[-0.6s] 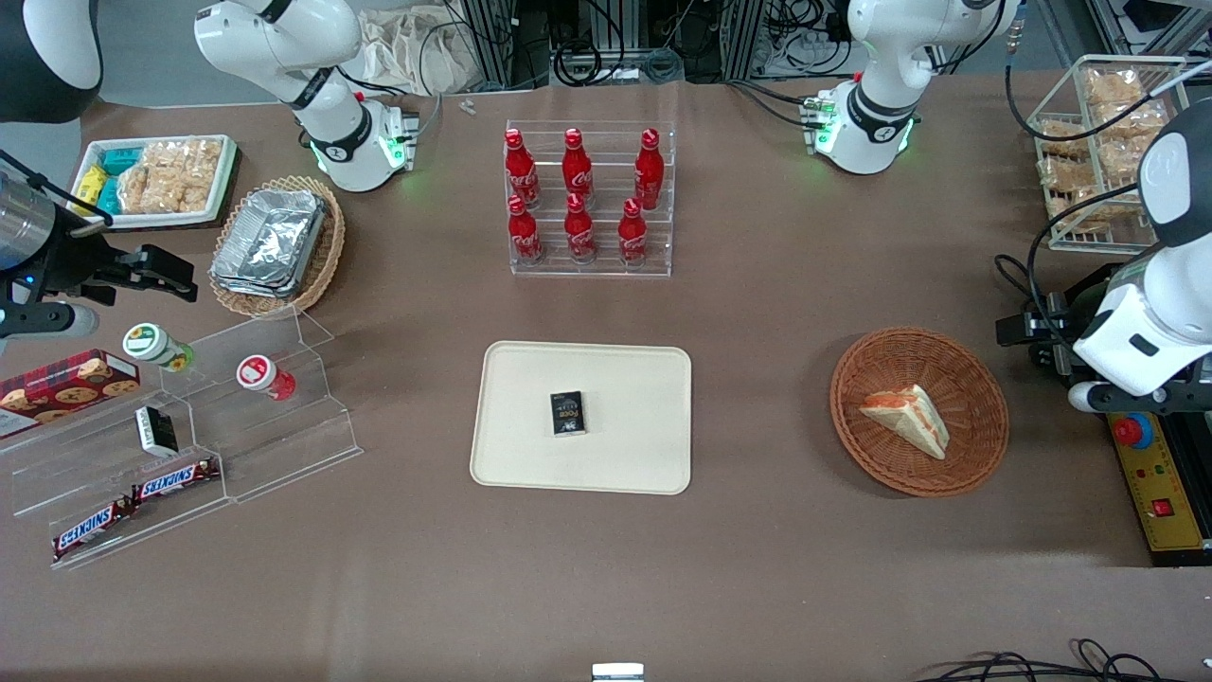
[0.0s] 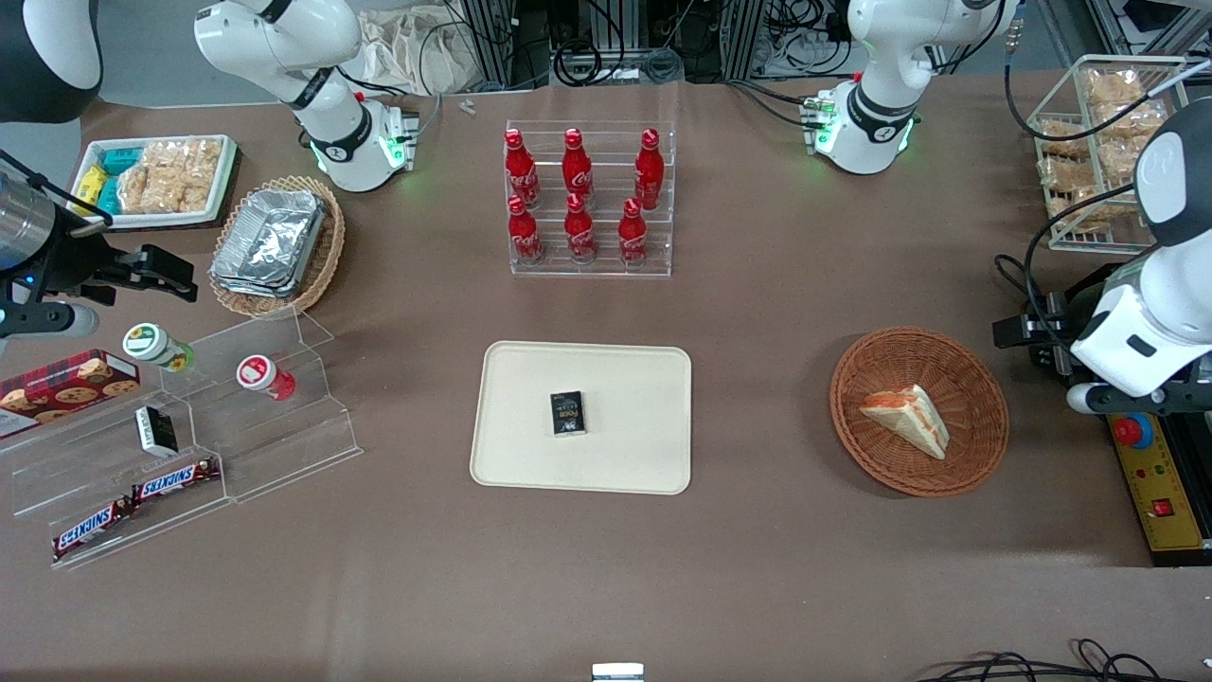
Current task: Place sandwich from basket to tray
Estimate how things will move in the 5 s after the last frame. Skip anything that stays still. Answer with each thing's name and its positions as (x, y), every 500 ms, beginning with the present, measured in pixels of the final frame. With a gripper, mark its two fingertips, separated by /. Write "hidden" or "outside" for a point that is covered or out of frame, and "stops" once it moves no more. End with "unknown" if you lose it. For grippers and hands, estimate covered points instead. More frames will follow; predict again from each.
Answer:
wrapped triangular sandwich: (909, 417) (909, 417) (909, 417) (909, 417) (909, 417) (909, 417) (915, 406) (929, 380) (934, 353) (823, 338) (740, 371)
gripper: (1001, 350)/(1076, 347) (960, 364)/(1028, 361) (926, 400)/(983, 386) (918, 424)/(961, 393) (915, 438)/(948, 402) (916, 441)/(940, 407) (917, 424)/(928, 407) (947, 385)/(952, 378) (945, 352)/(953, 346) (820, 330)/(831, 327) (733, 364)/(743, 364)

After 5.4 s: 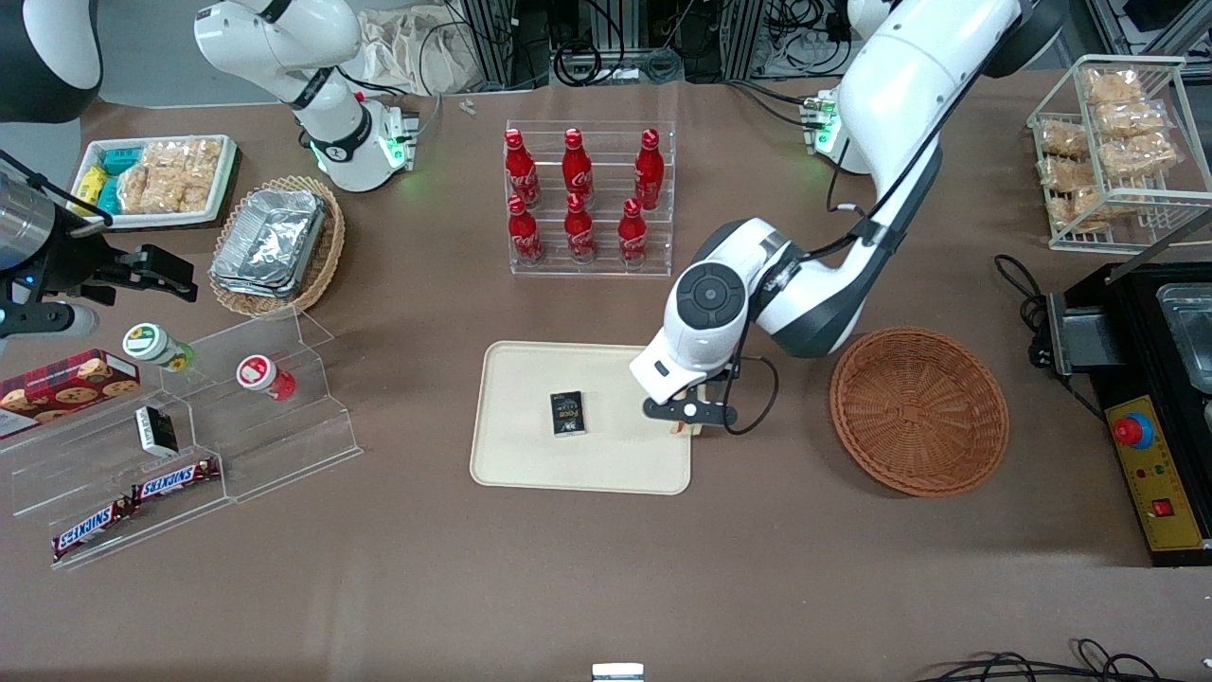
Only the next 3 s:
gripper: (686, 384)/(695, 385) (672, 400)/(681, 402) (666, 403)/(680, 405) (646, 405)/(696, 407) (659, 399)/(714, 398) (761, 363)/(827, 365) (898, 334)/(974, 336)

